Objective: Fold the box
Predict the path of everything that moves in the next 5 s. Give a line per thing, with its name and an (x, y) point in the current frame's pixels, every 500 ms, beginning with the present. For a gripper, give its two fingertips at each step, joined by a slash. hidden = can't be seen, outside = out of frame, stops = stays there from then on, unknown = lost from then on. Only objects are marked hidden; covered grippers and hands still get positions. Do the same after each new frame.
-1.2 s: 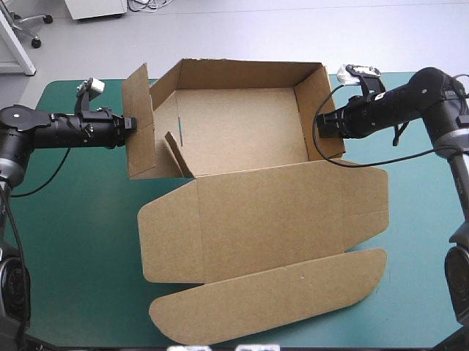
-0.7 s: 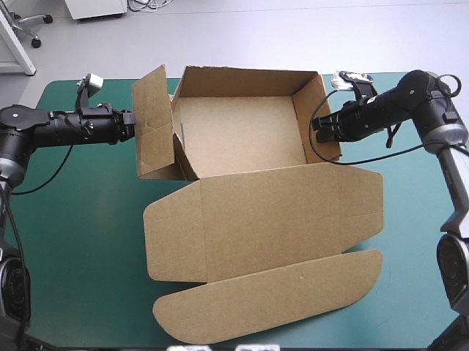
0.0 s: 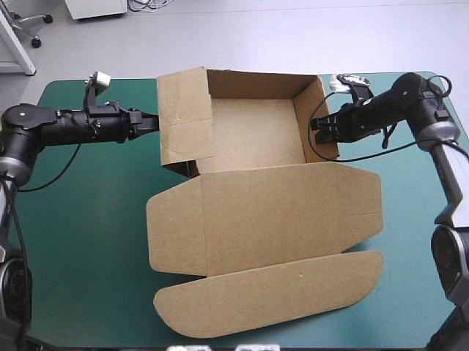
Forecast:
brown cardboard box: (257, 203) (258, 203) (251, 208) (247, 211) (242, 211) (240, 212) (236, 208) (237, 202) (240, 202) (243, 206) (238, 218)
left gripper: (169, 121)/(169, 125) (175, 121)/(175, 126) (182, 118)/(182, 123) (185, 124)/(185, 130) (186, 133)/(185, 137) (187, 144)/(185, 148) (183, 143)/(181, 146) (183, 135)/(180, 138) (184, 134)/(182, 138) (187, 137)/(185, 141) (180, 147)/(178, 150)
right gripper: (309, 136)/(314, 137) (309, 137)/(314, 138) (300, 139)/(304, 140) (295, 142)/(300, 143) (290, 143)/(294, 145) (286, 146)/(290, 147) (284, 145)/(288, 146) (288, 142)/(293, 144) (293, 144)/(297, 145) (297, 147)/(302, 148) (293, 156)/(297, 157)

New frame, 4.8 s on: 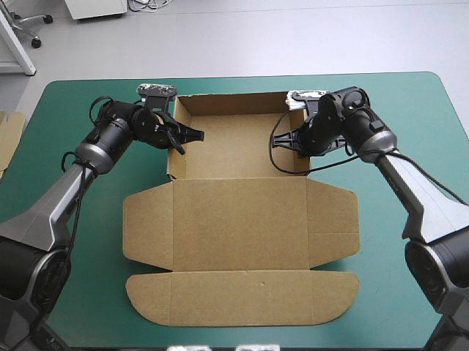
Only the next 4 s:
brown cardboard box: (240, 212) (236, 225) (237, 225) (238, 224) (238, 224) (239, 223) (240, 220) (240, 216) (239, 211)
left gripper: (182, 142)/(180, 146) (179, 153)/(177, 156) (182, 155)/(180, 159) (183, 156)/(181, 160) (184, 157)/(181, 161) (186, 158)/(184, 161) (189, 153)/(186, 156) (190, 149)/(187, 152) (188, 146)/(185, 149)
right gripper: (295, 151)/(299, 152) (290, 162)/(295, 163) (291, 163)/(295, 164) (291, 163)/(295, 164) (290, 164)/(294, 165) (287, 166)/(291, 167) (283, 160)/(288, 161) (281, 152)/(286, 153) (280, 141)/(286, 141)

